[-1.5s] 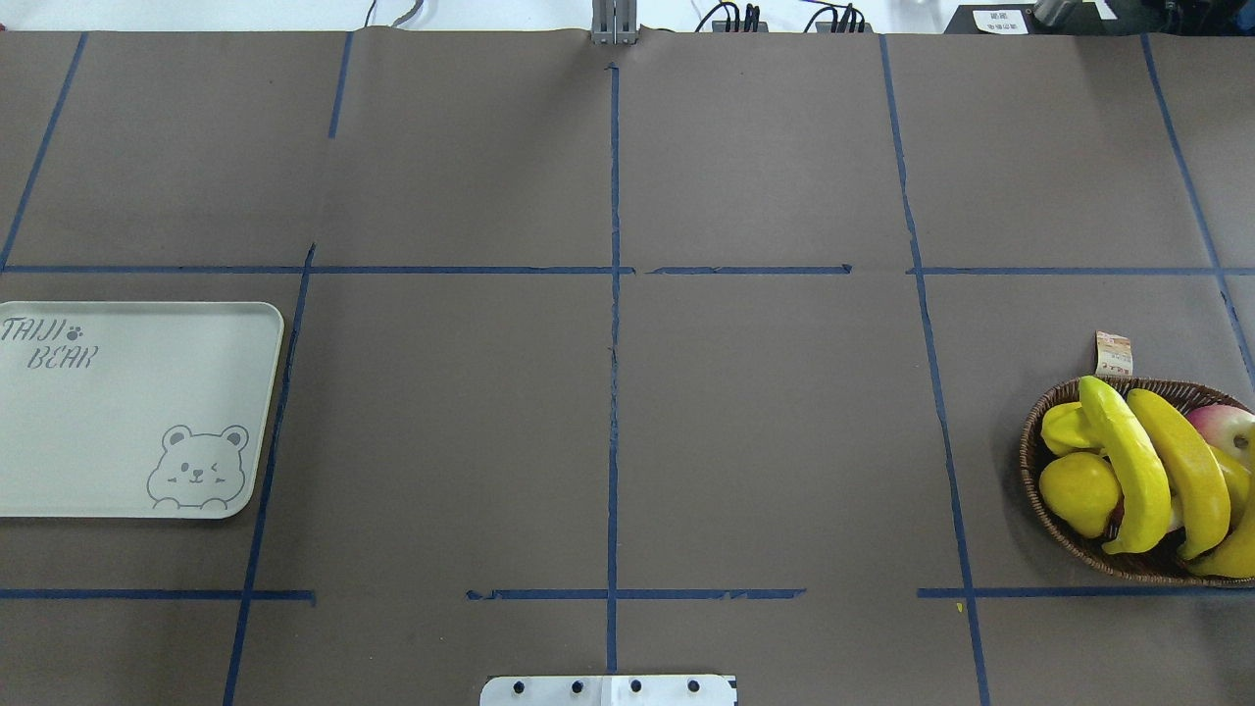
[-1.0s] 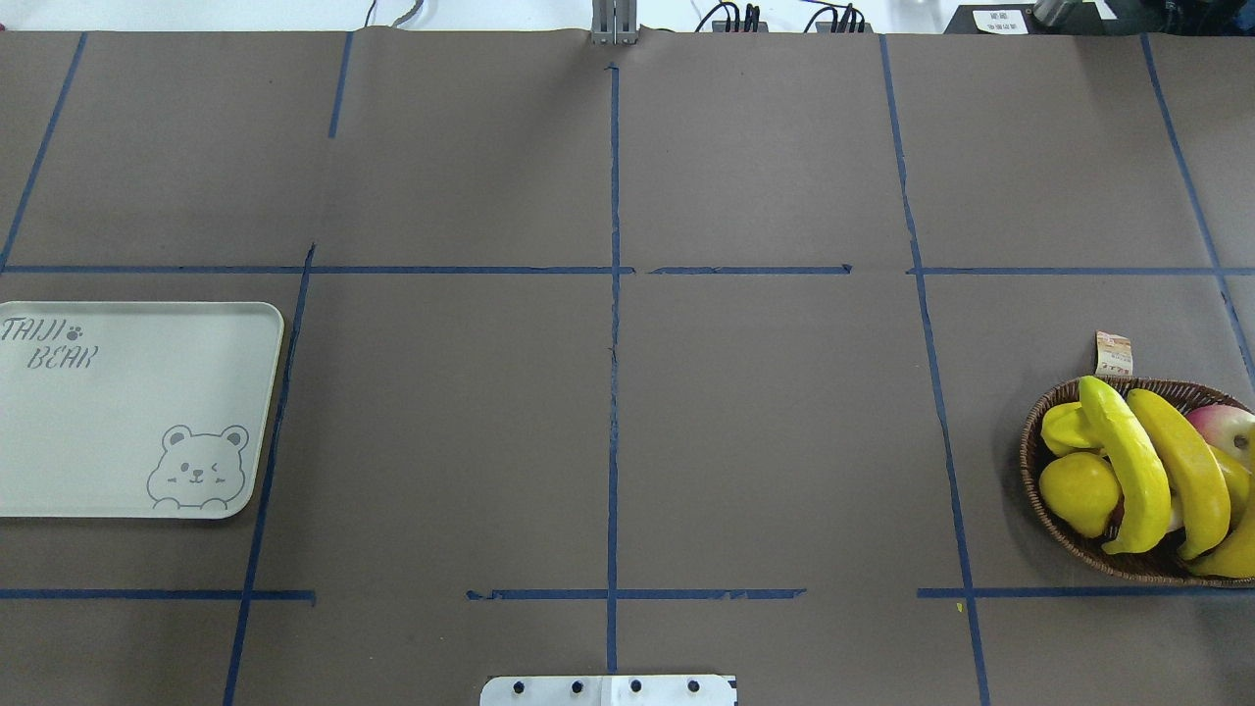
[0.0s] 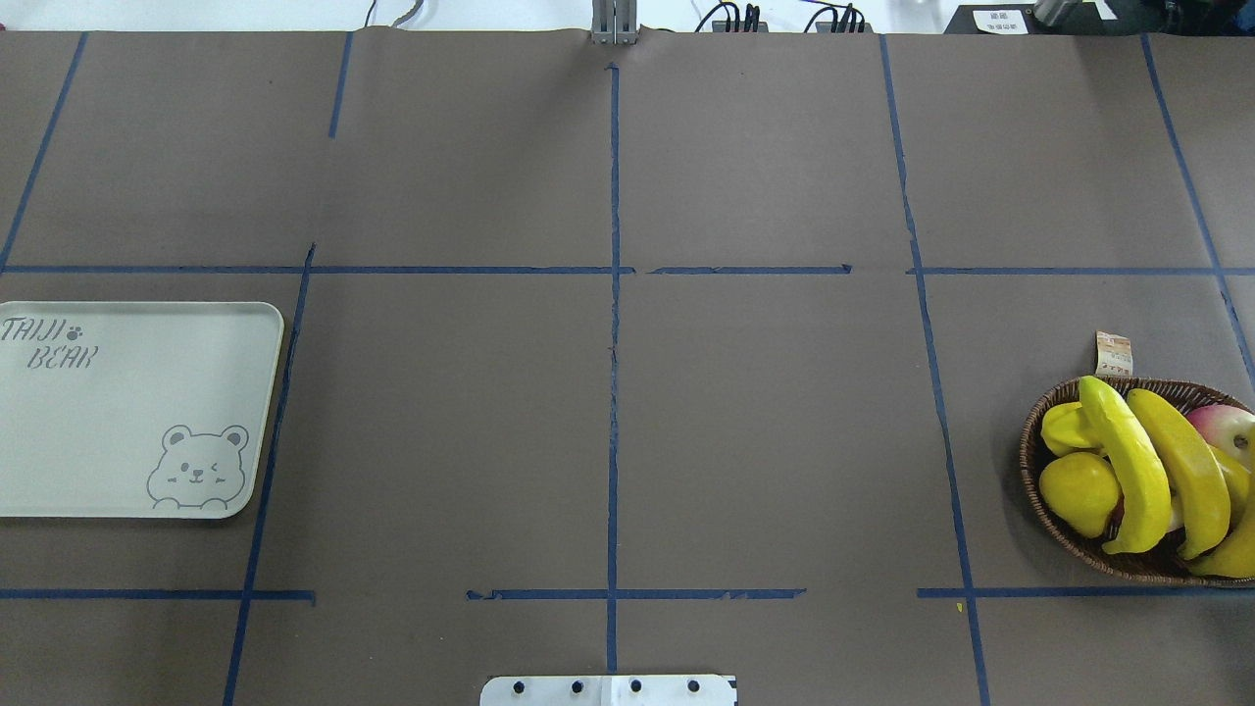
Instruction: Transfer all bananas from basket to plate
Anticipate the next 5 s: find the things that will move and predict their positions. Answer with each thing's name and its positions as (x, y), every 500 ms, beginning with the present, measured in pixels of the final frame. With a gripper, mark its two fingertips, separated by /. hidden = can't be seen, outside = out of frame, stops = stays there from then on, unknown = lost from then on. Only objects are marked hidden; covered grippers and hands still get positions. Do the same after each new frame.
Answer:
thick dark yellow banana: (1239, 533) (1239, 533) (1239, 533) (1240, 537) (1241, 542) (1241, 556) (1235, 595) (1206, 518) (1116, 460) (938, 428) (769, 407)
robot's left gripper: outside outside outside outside outside outside outside outside outside outside (141, 245)/(192, 266)
robot's right gripper: outside outside (1232, 434)/outside (1229, 450)/outside (1237, 453)/outside (1240, 457)/outside (1253, 467)/outside (1200, 422)/(1233, 432) (1095, 368)/(1127, 382) (907, 349)/(937, 368) (743, 336)/(770, 356)

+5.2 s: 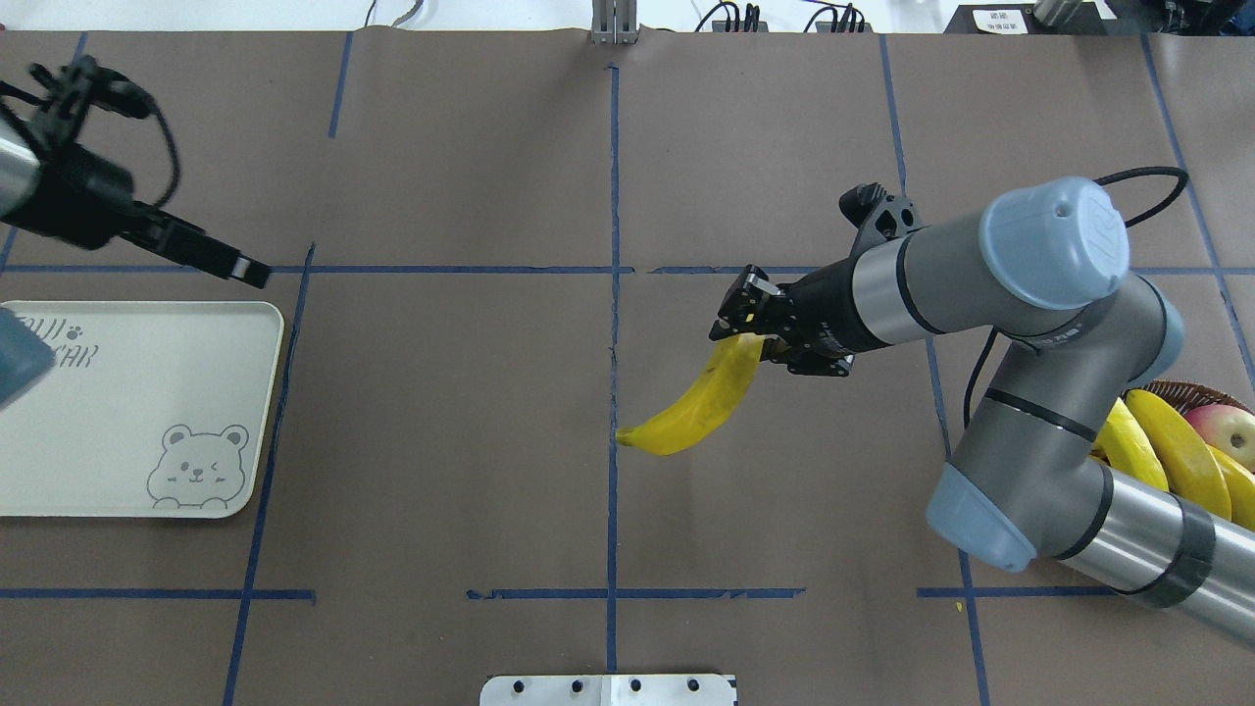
thick dark yellow banana: (702, 400) (648, 404) (594, 408) (558, 412) (550, 414) (551, 415) (553, 415) (551, 411) (544, 408) (488, 380) (320, 324)
robot's left gripper: (260, 267)/(305, 291) (408, 326)/(448, 361) (483, 372)/(517, 419) (514, 397)/(545, 448) (529, 419)/(557, 465) (542, 439)/(562, 473) (548, 446)/(562, 471) (546, 447)/(559, 470) (538, 446)/(552, 468) (489, 416)/(509, 430) (338, 343)/(360, 348)
robot's right gripper: (698, 333)/(726, 354) (635, 333)/(664, 354) (591, 335)/(622, 356) (569, 342)/(599, 363) (560, 344)/(592, 365) (560, 344)/(591, 365) (559, 342)/(590, 362) (549, 329)/(608, 369) (554, 318)/(623, 365) (611, 308)/(676, 354) (691, 309)/(761, 346)

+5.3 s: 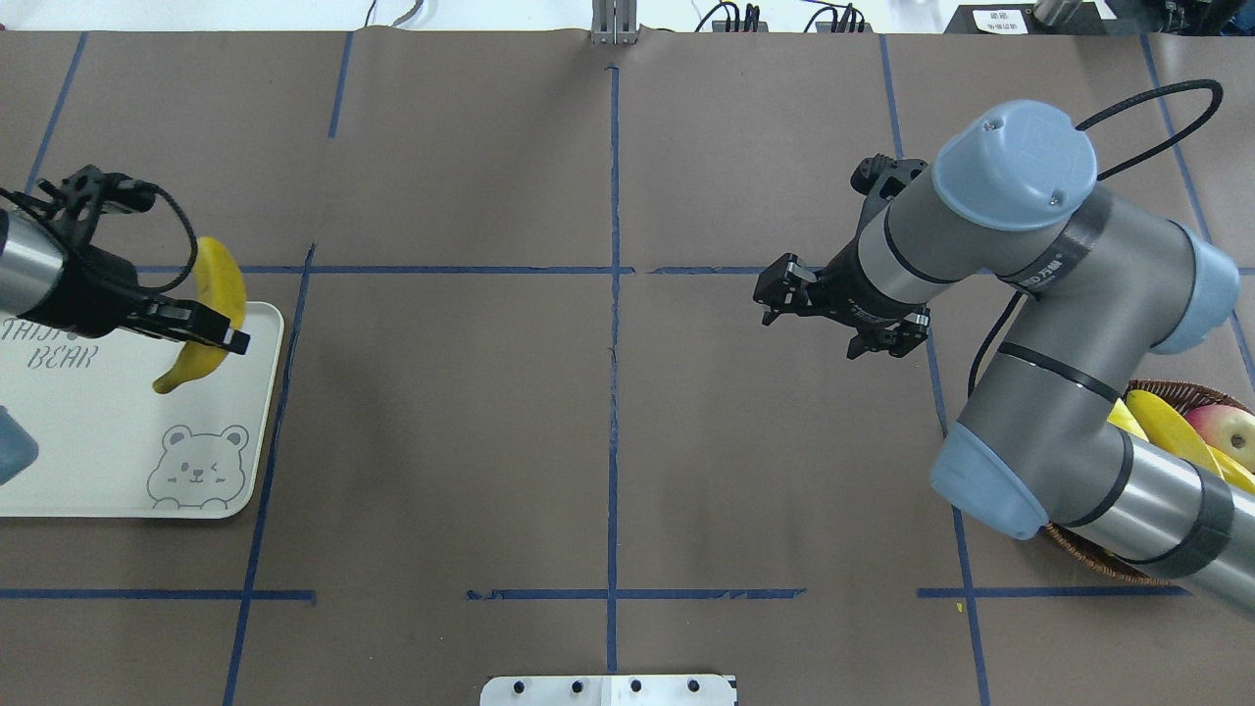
thick dark yellow banana: (212, 316) (62, 337) (17, 350) (8, 358) (11, 367) (26, 378) stops
robot's left gripper: (232, 342)/(257, 345) (65, 365)/(95, 369) outside/(30, 397) outside/(21, 412) outside/(27, 412) outside/(37, 417) outside/(60, 378) (4, 347)/(67, 370) stops
robot's right gripper: (765, 320)/(841, 350) (806, 337)/(889, 361) (806, 337)/(889, 361) (804, 336)/(887, 360) (802, 336)/(885, 360) (807, 335)/(891, 358) (908, 368)/(996, 377) (1041, 416)/(1126, 412) (1073, 441)/(1151, 434) (1079, 445)/(1152, 433) (1084, 447)/(1143, 437)

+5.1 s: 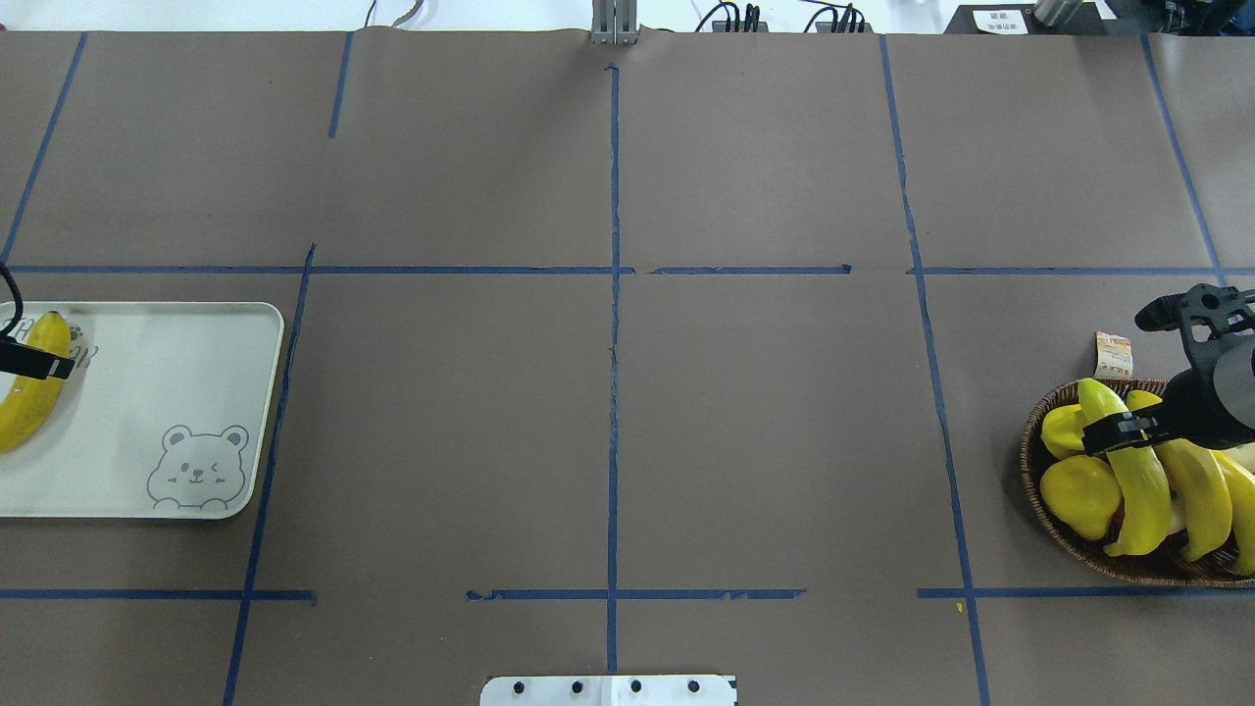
slim bright yellow banana: (1132, 465) (1132, 465) (1132, 465) (1131, 464) (1132, 458) (1110, 443) (978, 426) (846, 409) (720, 395) (631, 402) (607, 413)
robot's left gripper: (5, 347)/(68, 369) (5, 346)/(68, 369) (4, 346)/(67, 369) (4, 347)/(67, 369) (5, 346)/(68, 369) (18, 340)/(82, 360) (114, 330)/(176, 342) (344, 356)/(402, 366) (510, 420)/(569, 439) (553, 439)/(604, 477) (553, 435)/(598, 482)
robot's right gripper: (1085, 447)/(1139, 438) (1088, 447)/(1134, 439) (1088, 447)/(1131, 440) (1093, 447)/(1124, 442) (1095, 436)/(1125, 431) (1089, 407)/(1118, 409) (996, 357)/(1017, 368) (825, 343)/(843, 358) (711, 358)/(731, 373) (620, 367)/(644, 382) (588, 384)/(613, 399)

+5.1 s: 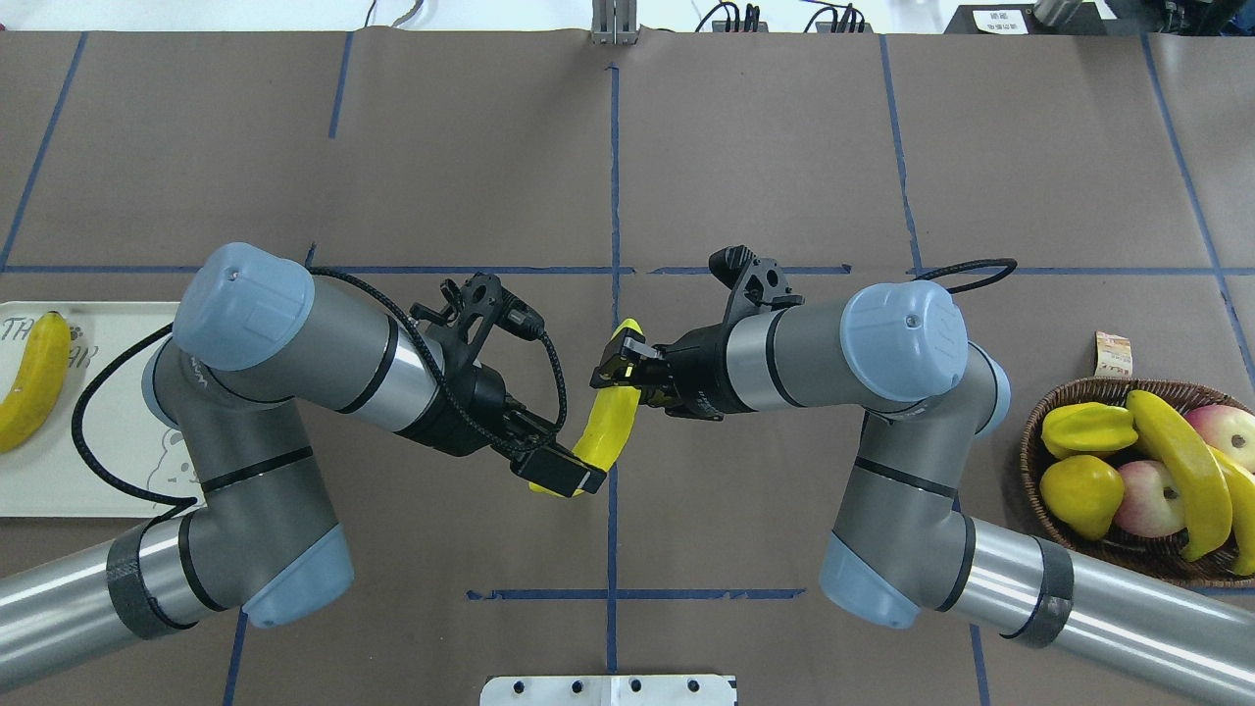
slim bright yellow banana: (604, 414) (588, 419) (584, 421) (582, 424) (576, 418) (541, 398) (428, 352) (303, 325) (177, 322) (79, 342) (48, 356)
robot's left gripper: (554, 436)/(598, 483) (565, 456)/(601, 496) (573, 468)/(601, 500) (579, 474)/(596, 493) (577, 472)/(595, 490) (536, 447)/(557, 459) (435, 380)/(459, 383) (317, 365)/(340, 369) (150, 351)/(174, 360) (56, 390)/(83, 396) (60, 394)/(88, 396)
robot's right gripper: (586, 384)/(612, 399) (575, 382)/(601, 398) (573, 381)/(599, 398) (574, 378)/(601, 395) (567, 352)/(626, 391) (584, 339)/(646, 380) (640, 319)/(706, 362) (709, 329)/(786, 364) (749, 328)/(830, 362) stops

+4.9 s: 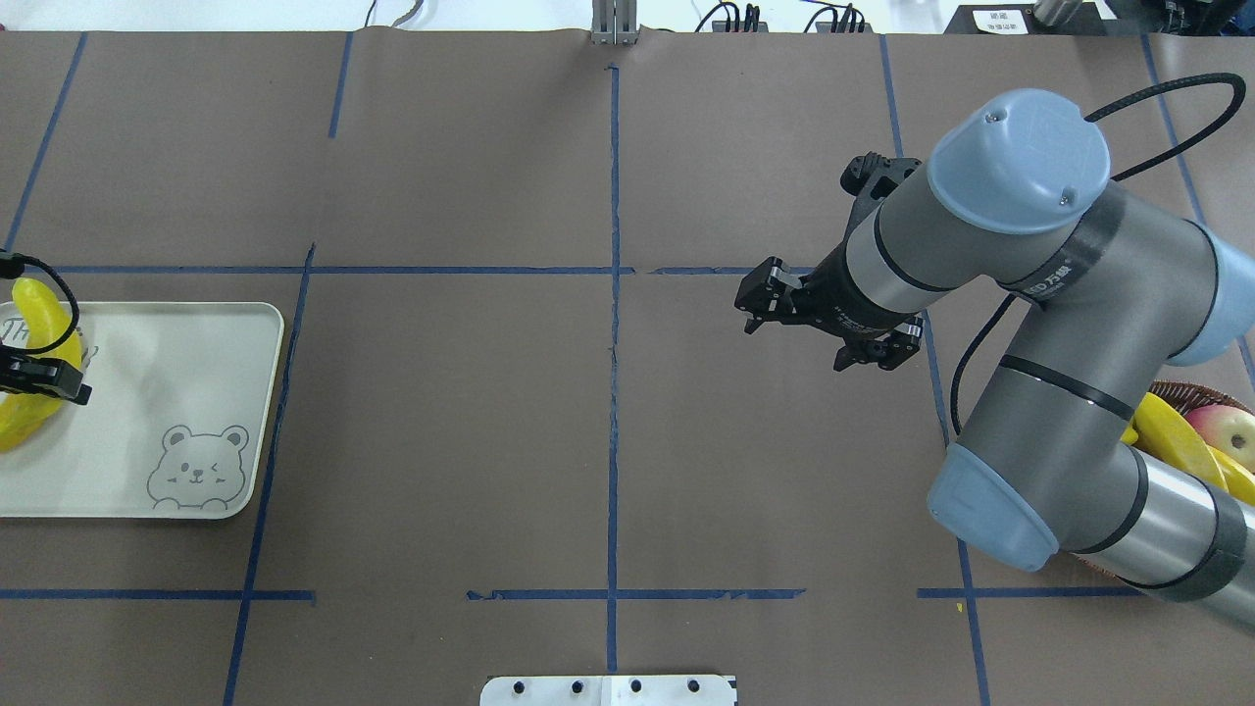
slim bright yellow banana: (47, 355) (56, 360) (73, 367) (88, 384) stops
robot's left gripper: (57, 394)/(86, 397) (69, 391)/(97, 393) (82, 385)/(111, 387) (80, 394)/(111, 396) (78, 386)/(134, 391) (130, 349)/(191, 360) (157, 351)/(217, 364) (163, 353)/(222, 366) stops
robot's right gripper: (751, 328)/(831, 361) (750, 328)/(831, 361) (750, 328)/(830, 361) (750, 327)/(830, 360) (765, 316)/(846, 348) (903, 360)/(989, 375) (1087, 432)/(1182, 430) (1141, 460)/(1229, 451) (1151, 499)/(1238, 486) (1164, 511)/(1214, 503) (1171, 503)/(1208, 497)

